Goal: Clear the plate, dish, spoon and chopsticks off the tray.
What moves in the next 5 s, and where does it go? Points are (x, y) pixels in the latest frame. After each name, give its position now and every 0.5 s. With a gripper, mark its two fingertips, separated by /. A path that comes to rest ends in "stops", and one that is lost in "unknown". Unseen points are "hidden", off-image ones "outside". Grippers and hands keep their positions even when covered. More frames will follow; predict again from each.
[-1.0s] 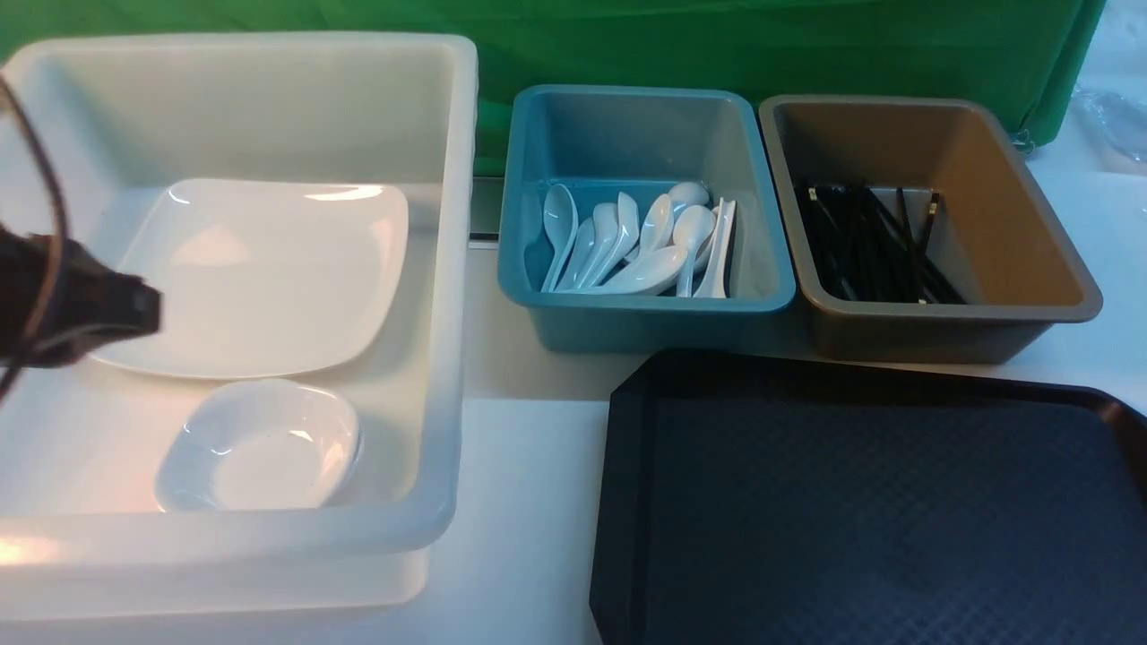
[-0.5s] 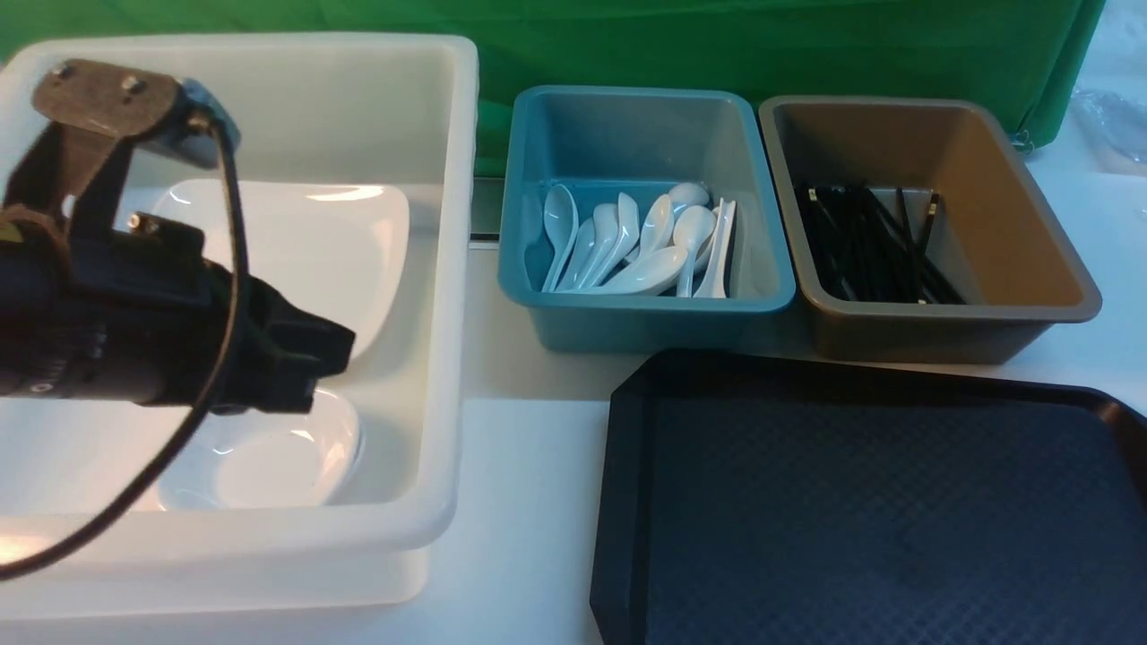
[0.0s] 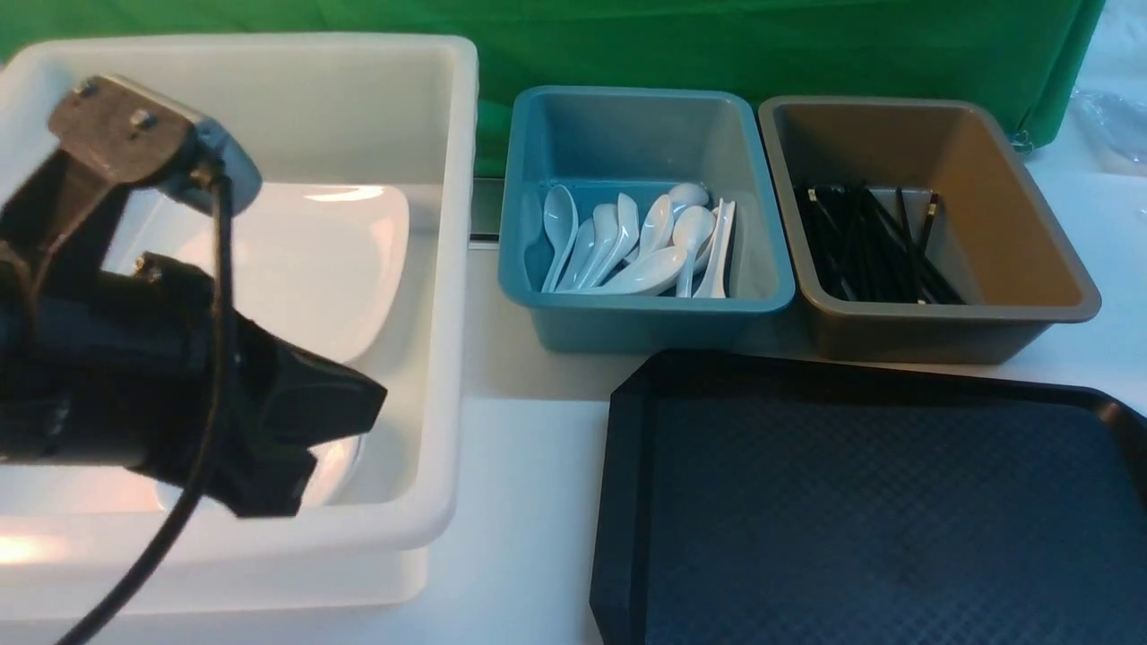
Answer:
robot's left gripper: (368, 394)/(371, 396) (208, 407)/(211, 409) (140, 437)/(143, 439) (51, 379)/(55, 382) outside/(1, 544) (26, 576)/(30, 577) stops

